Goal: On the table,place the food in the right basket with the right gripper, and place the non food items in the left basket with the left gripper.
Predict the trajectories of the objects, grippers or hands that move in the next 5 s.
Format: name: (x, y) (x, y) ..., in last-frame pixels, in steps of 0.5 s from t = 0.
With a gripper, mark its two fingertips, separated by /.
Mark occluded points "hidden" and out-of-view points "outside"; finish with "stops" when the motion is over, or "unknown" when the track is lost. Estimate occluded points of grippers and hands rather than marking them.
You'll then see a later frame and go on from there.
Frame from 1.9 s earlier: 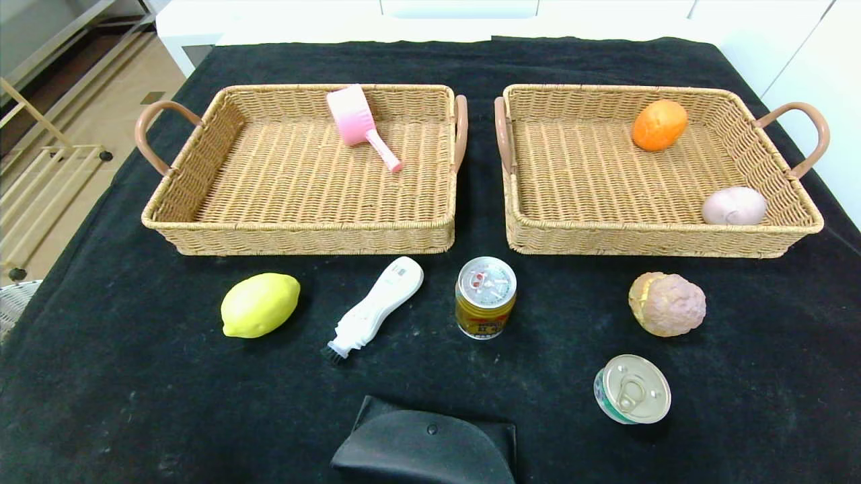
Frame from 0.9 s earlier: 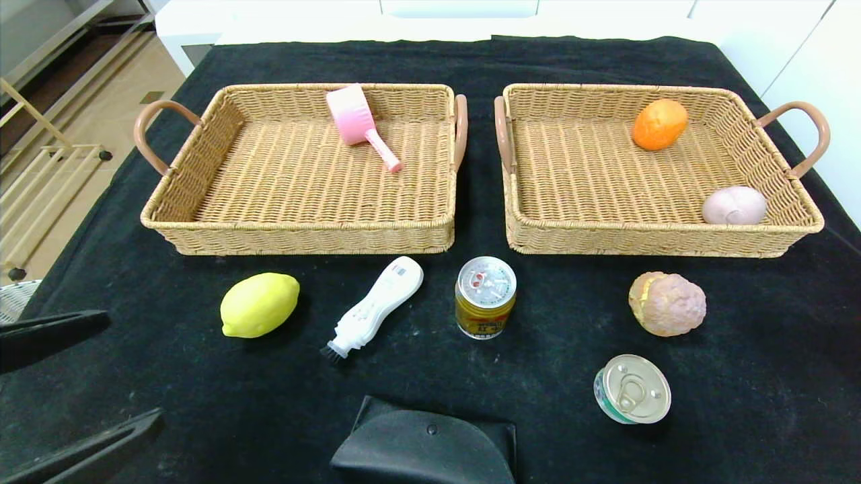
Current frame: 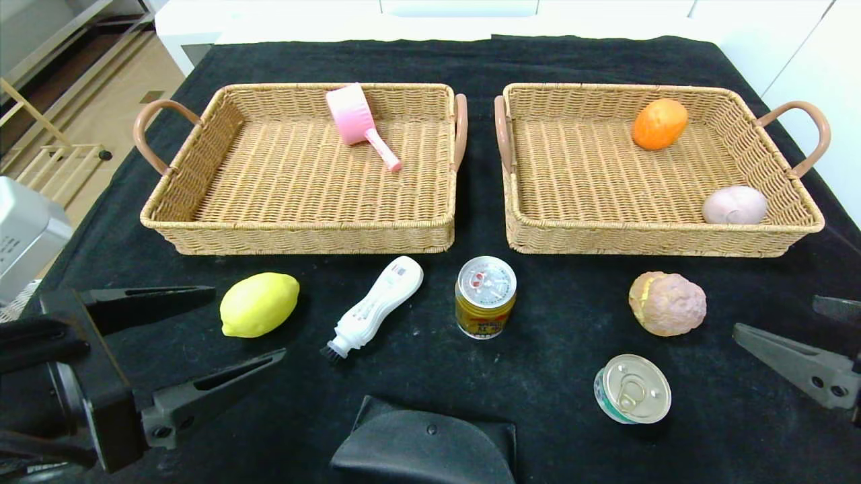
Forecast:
cream puff bun: (667, 304) (667, 304) (667, 304) (667, 304) (667, 304) (667, 304) (668, 304) (669, 304) (669, 305) (686, 304) (717, 285)
left gripper: (215, 293)/(287, 354) (213, 283)/(284, 344) (211, 282)/(282, 344) stops
right gripper: (733, 329)/(813, 302) (721, 292)/(813, 280) (676, 280)/(758, 269) (636, 279)/(711, 266) (625, 284)/(701, 274) (622, 287)/(696, 279) (631, 291)/(692, 284) (635, 293)/(690, 286) (636, 295)/(691, 288) (651, 293)/(708, 286) (677, 274)/(738, 268)

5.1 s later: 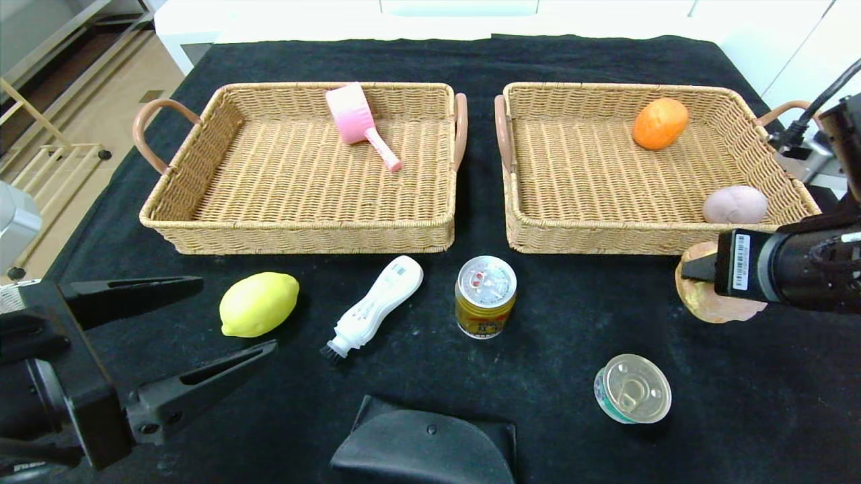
cream puff bun: (721, 281) (726, 229) (688, 175) (650, 148) (630, 143) (621, 154) (612, 170) (595, 176) (570, 171) (566, 182) (568, 186)
right gripper: (681, 270)/(743, 265) (684, 218)/(746, 214) (652, 164)/(708, 163) (620, 137)/(671, 138) (603, 133)/(651, 134) (598, 134)/(651, 136) (592, 133)/(656, 136) (591, 139)/(662, 140) (595, 150)/(668, 148) (615, 205)/(693, 196) (615, 270)/(697, 257)

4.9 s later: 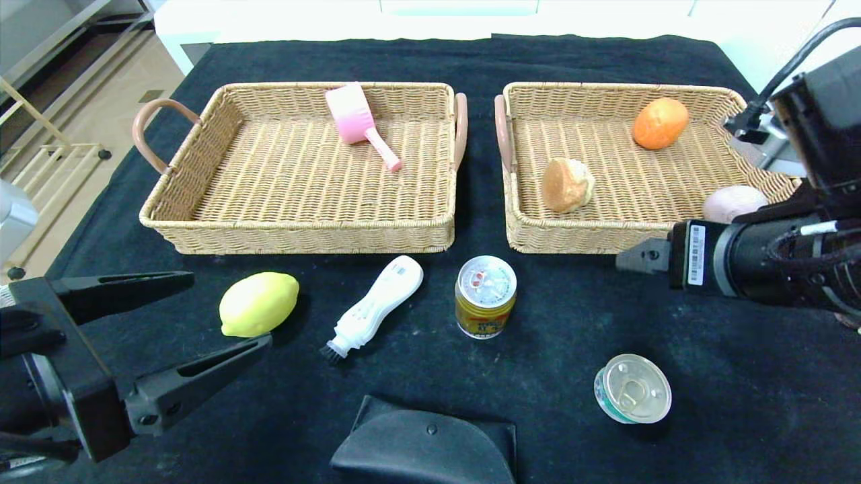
small green tin can: (632, 390) (632, 390) (632, 390) (632, 390) (632, 390) (632, 389) (631, 389) (633, 384) (645, 351) (665, 275) (674, 207)
right gripper: (616, 261)/(698, 249) (607, 329)/(689, 314) (596, 353)/(680, 335) (584, 373)/(670, 353) (574, 391)/(662, 369) (578, 392)/(659, 371) (582, 393)/(655, 374) (587, 389)/(657, 371) (600, 356)/(671, 341) (619, 279)/(690, 267) (630, 207)/(698, 198)

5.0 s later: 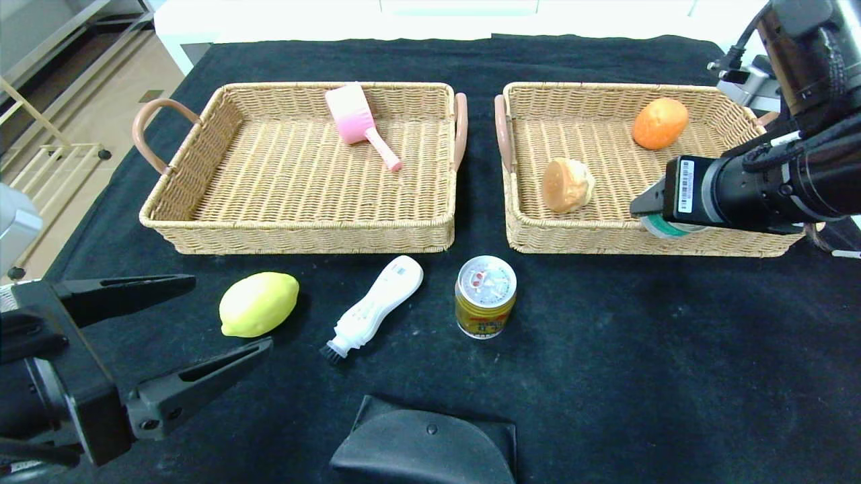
small green tin can: (674, 207) (653, 176) (639, 185) (627, 198) (622, 200) (622, 200) hidden hidden hidden (622, 200) (622, 200)
left gripper: (196, 281)/(273, 342) (191, 277)/(269, 342) (191, 277)/(269, 342) (191, 277)/(269, 342) (189, 275)/(266, 340) (185, 273)/(264, 338) (182, 273)/(262, 336) (182, 273)/(262, 335) (175, 269)/(256, 329) stops
right gripper: (630, 207)/(698, 198) (613, 173)/(676, 166) (607, 170)/(674, 163) (601, 170)/(674, 162) (593, 173)/(668, 164) (583, 182)/(661, 173) (541, 215)/(630, 204) (477, 257)/(574, 248) (436, 273)/(533, 266) (434, 280)/(524, 274) (432, 293)/(519, 285)

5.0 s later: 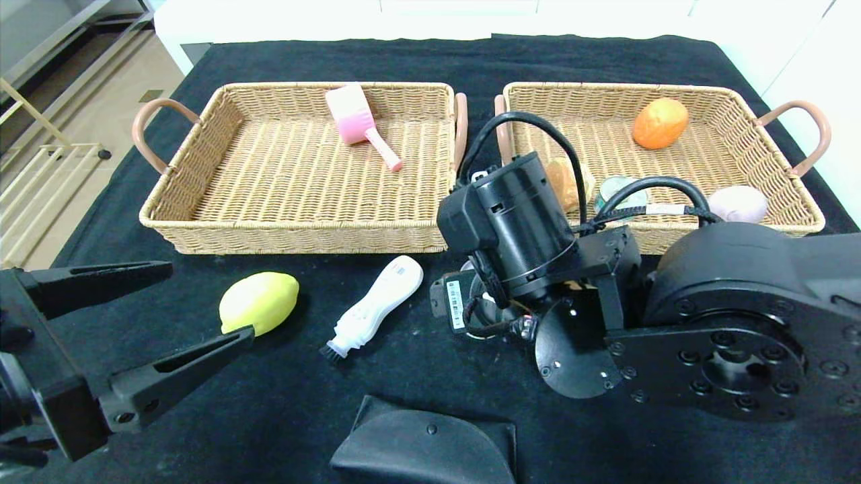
gold drink can: (486, 297) (486, 297) (486, 297) (486, 297) (486, 297) (501, 287) (551, 245) (620, 187) (670, 148) (654, 142) (635, 151)
right gripper: (432, 293)/(519, 285) (441, 296)/(515, 288) (451, 298)/(511, 290) (452, 298)/(511, 290) (452, 298)/(511, 290) (465, 286)/(528, 279) (514, 236)/(581, 232) (581, 167)/(650, 166) (636, 125)/(698, 126) (626, 121)/(681, 123) (614, 128)/(678, 129)

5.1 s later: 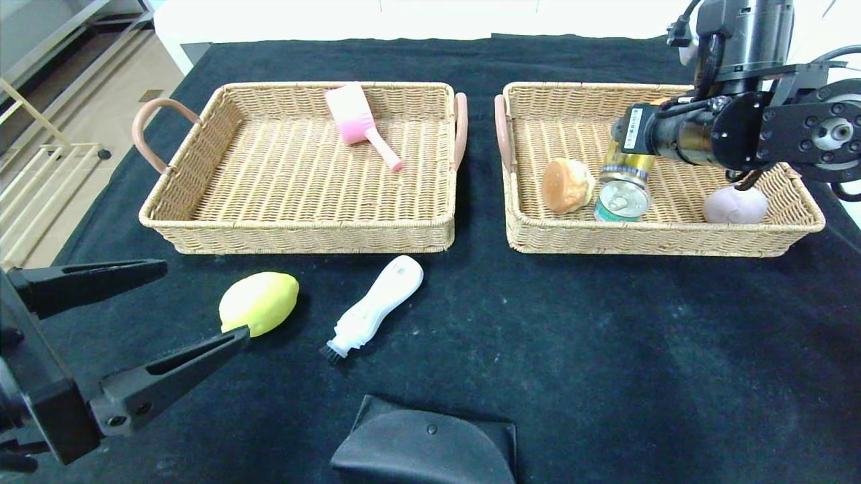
gold drink can: (630, 153) (608, 127) (620, 132) stops
orange: (659, 124) hidden (675, 124) stops
left gripper: (167, 266)/(250, 329) (167, 266)/(250, 330) (168, 268)/(250, 332) (170, 270)/(250, 335) (183, 282)/(259, 353) (202, 295)/(276, 367) (209, 290)/(287, 351) (206, 272)/(286, 323) (227, 260)/(294, 297) (312, 277)/(359, 307) (341, 284)/(389, 324)
right gripper: (611, 130)/(678, 130) (606, 129)/(677, 130) (600, 145)/(677, 144) (583, 203)/(658, 186) (546, 292)/(609, 243) (522, 355)/(575, 281) (537, 356)/(585, 286) (543, 357)/(589, 290) (551, 352)/(597, 286) (558, 348)/(604, 281) (564, 339)/(611, 273)

